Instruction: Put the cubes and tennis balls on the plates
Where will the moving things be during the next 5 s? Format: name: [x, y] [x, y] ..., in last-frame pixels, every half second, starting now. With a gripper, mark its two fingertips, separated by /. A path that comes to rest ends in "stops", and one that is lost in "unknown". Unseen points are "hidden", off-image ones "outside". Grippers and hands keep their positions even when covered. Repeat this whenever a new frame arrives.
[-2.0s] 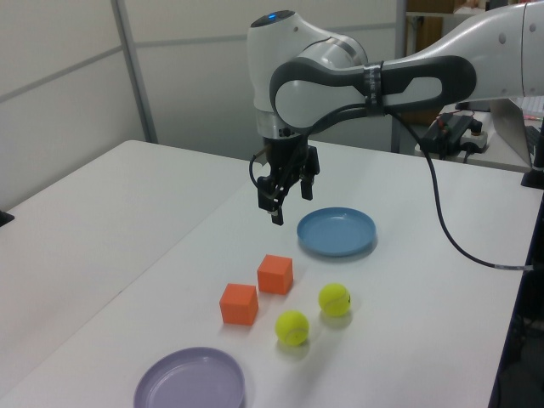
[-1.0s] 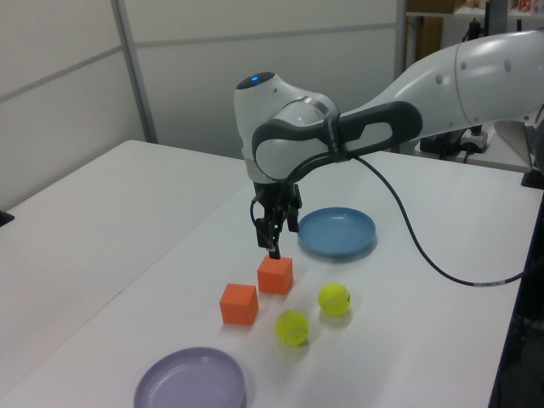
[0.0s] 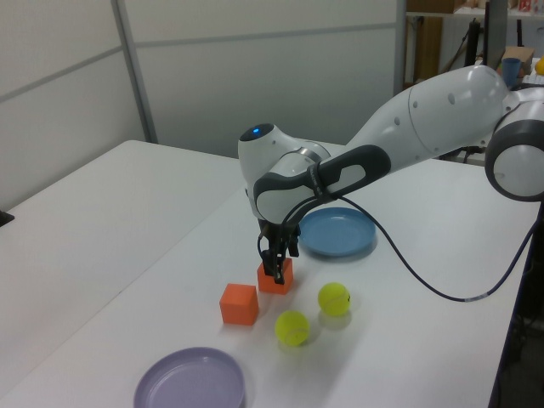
orange cube: [275, 275] [277, 260] [306, 221] [341, 216] [348, 232] stops
orange cube: [239, 304] [239, 304] [239, 304] [239, 304] [239, 304] [239, 304] [239, 304] [239, 299] [246, 259] [305, 224] [337, 207]
gripper: [295, 257]/[282, 282] [286, 265]/[277, 281] [317, 212]/[307, 227] [354, 209]/[343, 222] [349, 190]/[331, 207] [273, 236]/[257, 256] [260, 282]/[242, 308] [255, 296]/[240, 319] [260, 247]/[246, 261] [322, 213]/[310, 225] [352, 196]/[339, 208]

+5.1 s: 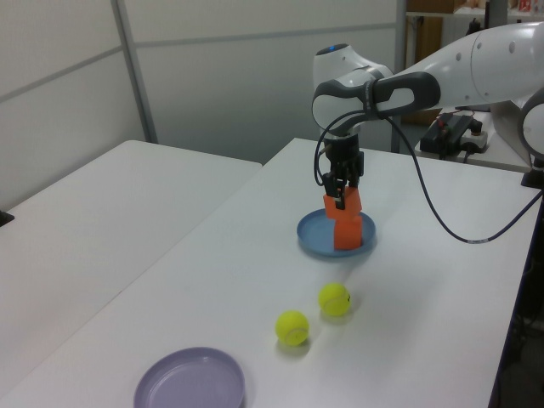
yellow tennis ball: [334, 299] [334, 299] [334, 299] [336, 300] [342, 301] [350, 302] [369, 298] [389, 292] [390, 280] [316, 281] [215, 332]
yellow tennis ball: [292, 328] [292, 328] [292, 328] [290, 329] [274, 332] [250, 339] [245, 339] stops
gripper: [354, 197]/[342, 209] [362, 189]/[344, 205] [358, 162]/[343, 178] [320, 266]/[305, 290] [317, 296]/[302, 324] [318, 293]/[305, 323] [357, 282]/[347, 313] [389, 281]/[382, 313] [417, 280]/[414, 301] [323, 256]/[315, 275] [209, 343]/[198, 367]

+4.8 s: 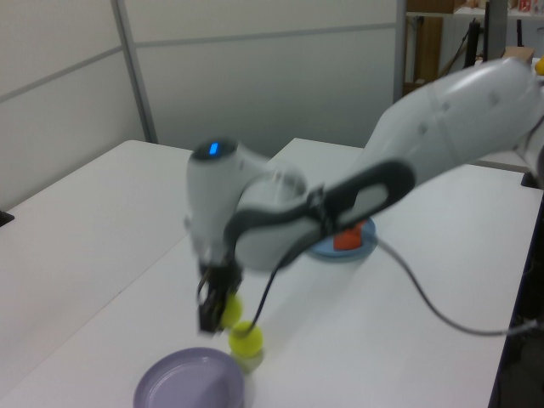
yellow tennis ball: [224, 310] [197, 372] [197, 371] [203, 362] [205, 360] [206, 360] [206, 360] [206, 360] [206, 360] [203, 358] [201, 357]
yellow tennis ball: [246, 339] [246, 339] [246, 339] [246, 339] [246, 339] [245, 339] [243, 329] [224, 311] [199, 384] [193, 386] [190, 388]
gripper: [237, 303]/[225, 325] [200, 370]/[191, 396] [194, 347]/[179, 386] [233, 312]/[216, 350] [265, 319]/[251, 354] [254, 320]/[247, 357] [248, 323]/[246, 349] [228, 306]/[226, 332] [202, 372]/[202, 405] [194, 352]/[189, 396] [246, 241]/[226, 278]

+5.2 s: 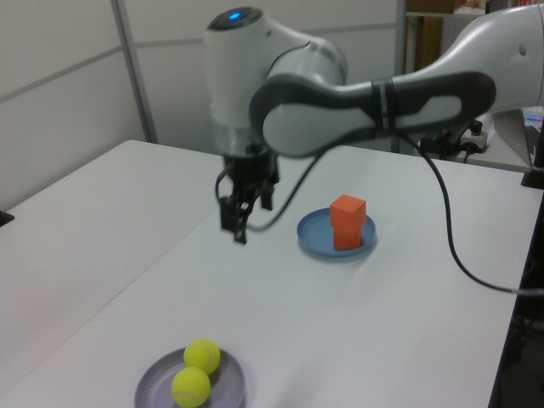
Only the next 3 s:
gripper: [265, 212]/[241, 243] [307, 193]/[277, 214] [308, 188]/[277, 208] [302, 185]/[274, 206] [304, 181]/[275, 201] stops

